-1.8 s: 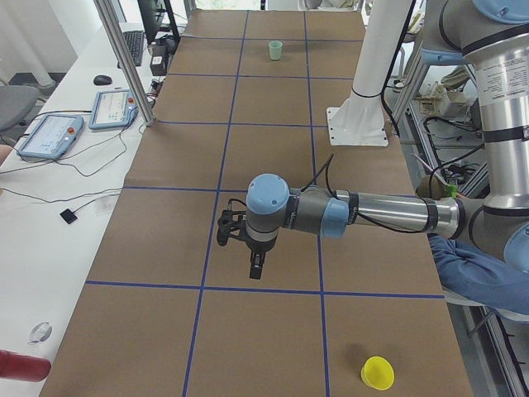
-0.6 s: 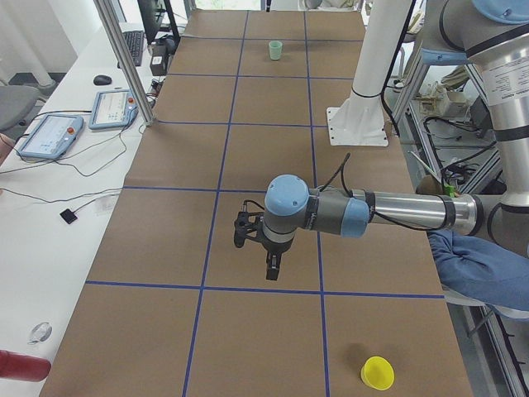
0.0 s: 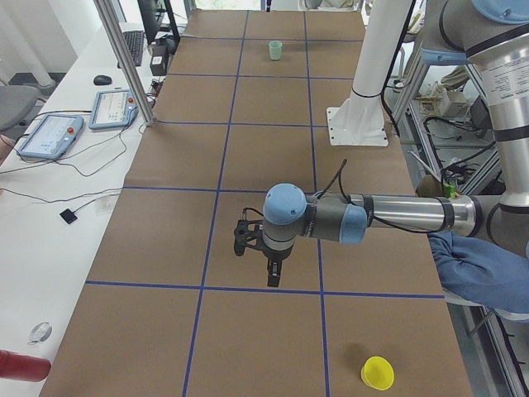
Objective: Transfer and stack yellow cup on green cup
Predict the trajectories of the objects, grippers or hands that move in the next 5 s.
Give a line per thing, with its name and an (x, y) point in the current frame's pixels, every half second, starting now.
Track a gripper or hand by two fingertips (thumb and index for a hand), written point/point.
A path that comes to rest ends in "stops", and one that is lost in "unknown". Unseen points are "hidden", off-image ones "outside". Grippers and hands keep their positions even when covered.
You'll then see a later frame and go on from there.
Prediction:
robot's left gripper: (271, 280)/(274, 250) (275, 290)/(275, 261) (272, 283)/(261, 256) (269, 286)/(251, 265) (296, 314)/(270, 301) (330, 334)/(298, 333) (346, 346)/(316, 352) (351, 352)/(322, 361) (367, 348)/(341, 360) (379, 362)/(353, 377) (383, 372)/(358, 388)
robot's right gripper: (266, 13)/(267, 8) (267, 14)/(268, 10) (269, 15)/(270, 11) (270, 18)/(270, 14) (271, 21)/(271, 17) stops

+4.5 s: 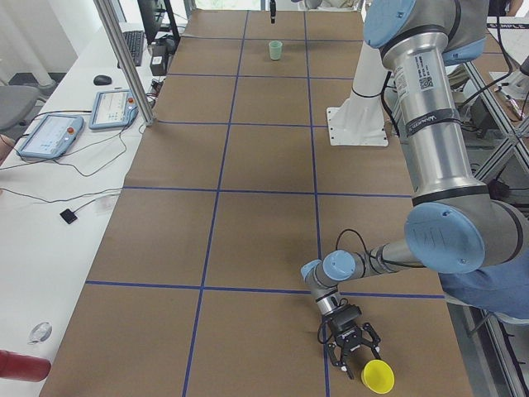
yellow cup: (378, 376) (378, 378) (378, 379) (378, 381) (377, 384) (362, 378) (318, 354) (264, 317) (223, 241) (197, 171) (212, 133)
hand on the right: outside outside outside outside outside outside outside outside outside (451, 197)/(446, 201) (492, 182)/(478, 178)
robot's left gripper: (380, 363)/(354, 378) (384, 372)/(358, 388) (388, 374)/(364, 392) (388, 380)/(369, 394) (393, 388)/outside (377, 390)/(352, 395) (337, 381)/(311, 377) (273, 327)/(253, 320) (213, 257)/(198, 247) (199, 172)/(192, 161) (211, 136)/(210, 126)
robot's right gripper: (271, 25)/(271, 20) (271, 24)/(270, 20) (270, 23)/(269, 19) (270, 23)/(269, 19) (269, 23)/(269, 19) (269, 24)/(269, 20) (269, 24)/(269, 20) (266, 25)/(266, 21) (263, 26)/(264, 22) (257, 24)/(257, 21) (248, 24)/(249, 21)

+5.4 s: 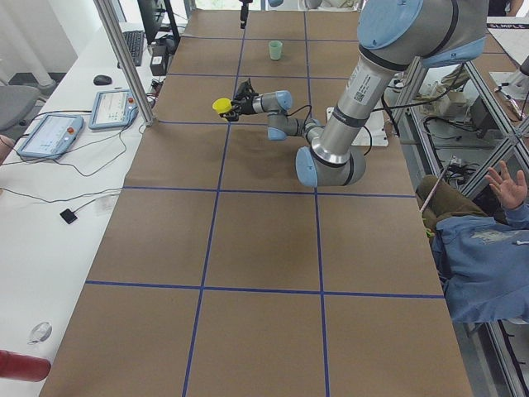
yellow cup: (222, 107) (230, 98) (238, 89) (244, 84) (249, 84) (251, 83) (251, 82) (251, 80) (251, 80) (251, 80) (248, 66)
hand on the right: (521, 171)/(502, 162) (488, 182)/(475, 178) (455, 192)/(448, 194) (440, 197)/(436, 203) (442, 198)/(438, 204) (442, 198)/(439, 205) (442, 198)/(439, 205) (442, 198)/(439, 205) (439, 196)/(435, 198) (434, 193)/(431, 190) (435, 193)/(432, 189)
robot's left gripper: (221, 116)/(225, 106) (229, 98)/(237, 90) (234, 89)/(244, 85) (238, 90)/(248, 85) (244, 88)/(254, 84) (245, 86)/(256, 82) (245, 86)/(256, 82) (245, 84)/(256, 81) (245, 85)/(256, 81) (246, 85)/(257, 82) (246, 85)/(261, 80)
robot's right gripper: (241, 28)/(242, 25) (237, 40)/(237, 37) (240, 55)/(237, 52) (245, 64)/(244, 61) (243, 71)/(243, 67) (241, 73)/(242, 69) (243, 71)/(243, 68) (246, 74)/(246, 72) (247, 76)/(247, 74) (247, 75)/(247, 75) (241, 64)/(241, 63)

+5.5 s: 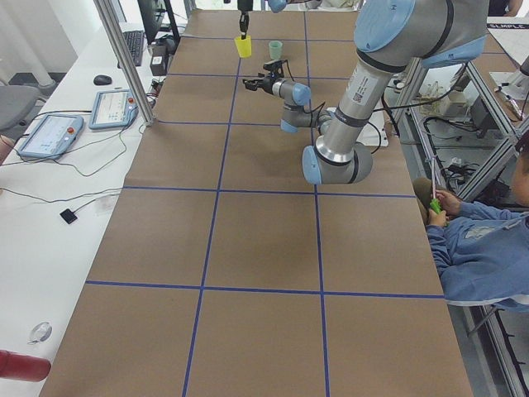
yellow cup: (243, 46) (257, 40) (270, 34) (273, 34) (274, 36) (274, 38) (275, 42) (275, 45) stops
hand on the right: (438, 195)/(435, 192) (439, 198)/(436, 198) (440, 200)/(438, 203) (440, 201)/(438, 204) (440, 201)/(438, 204) (440, 201)/(438, 204) (440, 201)/(438, 204) (440, 201)/(438, 204) (440, 201)/(438, 204) (440, 201)/(438, 204) outside
robot's left gripper: (243, 81)/(257, 75) (216, 97)/(228, 92) (204, 113)/(215, 109) (203, 114)/(215, 109) (203, 113)/(215, 109) (204, 113)/(215, 108) (202, 114)/(213, 109) (178, 144)/(189, 138) (165, 181)/(174, 165) (171, 232)/(184, 209) (223, 278)/(232, 251)
robot's right gripper: (242, 39)/(242, 39) (261, 26)/(261, 26) (271, 26)/(272, 26) (271, 31)/(271, 30) (272, 32)/(272, 31) (273, 33)/(273, 33) (271, 35)/(272, 33) (265, 29)/(267, 23) (253, 19)/(255, 12) (250, 11)/(252, 5) (254, 9)/(255, 3)

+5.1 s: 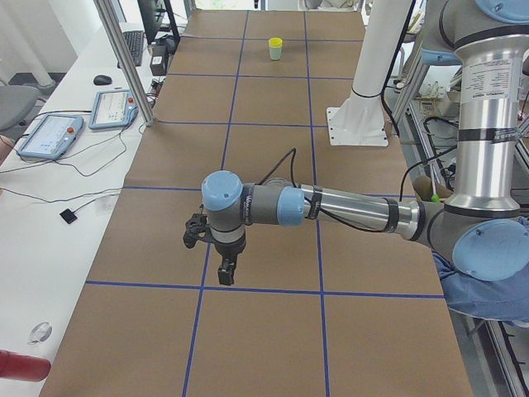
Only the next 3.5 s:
robot's left gripper: (231, 282)/(239, 253) (249, 289)/(255, 260) (239, 297)/(245, 268) (238, 283)/(242, 254) (244, 282)/(247, 252) stops
robot's right gripper: (255, 9)/(255, 2) (260, 10)/(261, 3) (263, 12)/(264, 5) stops

